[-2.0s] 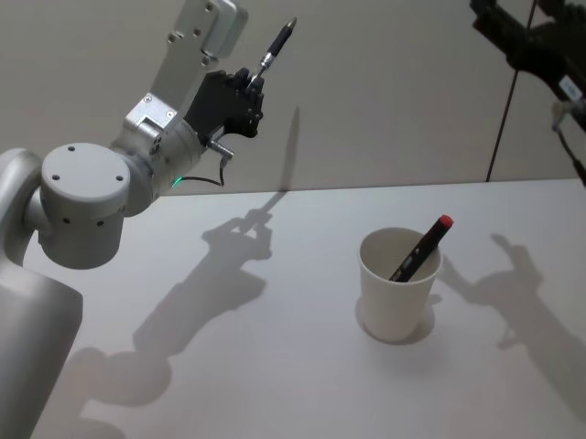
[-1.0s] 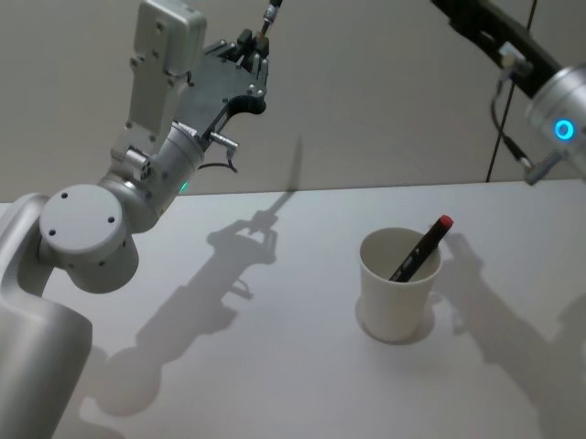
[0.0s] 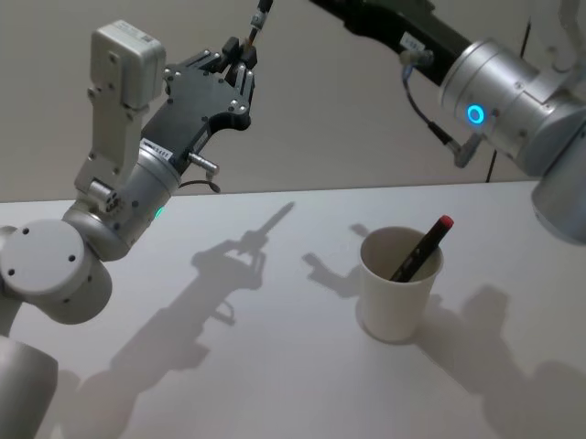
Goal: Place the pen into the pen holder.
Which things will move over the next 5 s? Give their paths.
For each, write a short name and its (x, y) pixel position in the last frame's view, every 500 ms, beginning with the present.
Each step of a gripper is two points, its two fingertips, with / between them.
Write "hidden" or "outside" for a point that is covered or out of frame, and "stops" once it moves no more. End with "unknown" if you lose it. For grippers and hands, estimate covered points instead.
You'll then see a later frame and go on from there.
black pen with silver tip: (253, 35) (250, 36) (247, 37) (243, 41) stops
robot's left gripper: (237, 49)/(249, 55) (232, 46)/(244, 52) (231, 53)/(243, 59) (227, 56)/(239, 62) (227, 58)/(239, 64) (225, 59)/(236, 65) (223, 59)/(235, 65) (222, 59)/(234, 65) (223, 59)/(234, 66) (223, 59)/(234, 65) (216, 52)/(244, 67)
robot's right gripper: outside outside outside/(315, 8) (241, 0)/(296, 27) (229, 3)/(283, 31) (219, 1)/(273, 29) (220, 2)/(261, 24) (233, 10)/(249, 18) (237, 12)/(245, 17) stops

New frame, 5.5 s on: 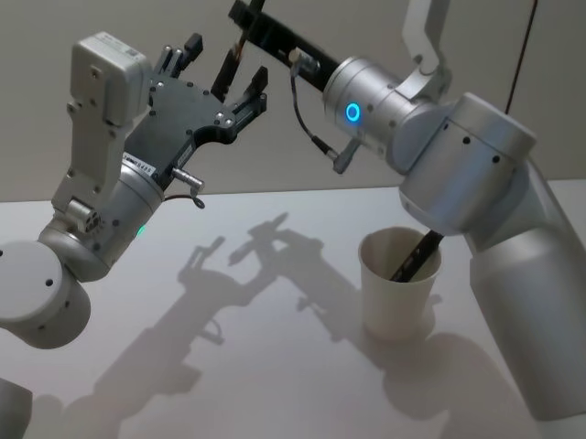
black pen with silver tip: (242, 40) (305, 25) (368, 9) (418, 17) (433, 101) (429, 152) (420, 97) (407, 88) (396, 133) (396, 158) (388, 185)
robot's left gripper: (201, 44)/(260, 75) (196, 43)/(264, 79) (177, 30)/(247, 65) outside outside outside outside stops
robot's right gripper: (240, 5)/(248, 9) outside outside outside (419, 94)/(428, 91) (415, 131)/(423, 126) (417, 45)/(427, 41) (391, 65)/(400, 62) (393, 121)/(402, 118) (390, 139)/(399, 136) (375, 169)/(384, 166)

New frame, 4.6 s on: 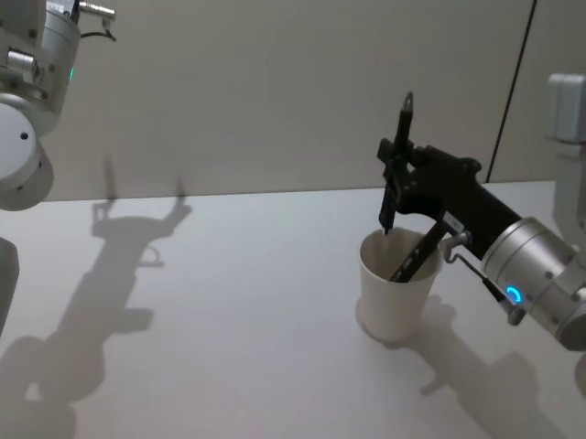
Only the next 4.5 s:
black pen with silver tip: (396, 163) (386, 191) (383, 229) (411, 266) stops
robot's left gripper: outside outside outside outside outside outside outside outside/(208, 10) (216, 107)/(278, 136) (243, 154)/(302, 184)
robot's right gripper: (385, 144)/(394, 141) (374, 173)/(383, 170) (372, 184)/(384, 180) (356, 191)/(396, 176) (365, 169)/(425, 148) (435, 132)/(501, 119) (474, 131)/(541, 123) (460, 176)/(524, 161) (450, 203)/(513, 183) (450, 203)/(513, 183)

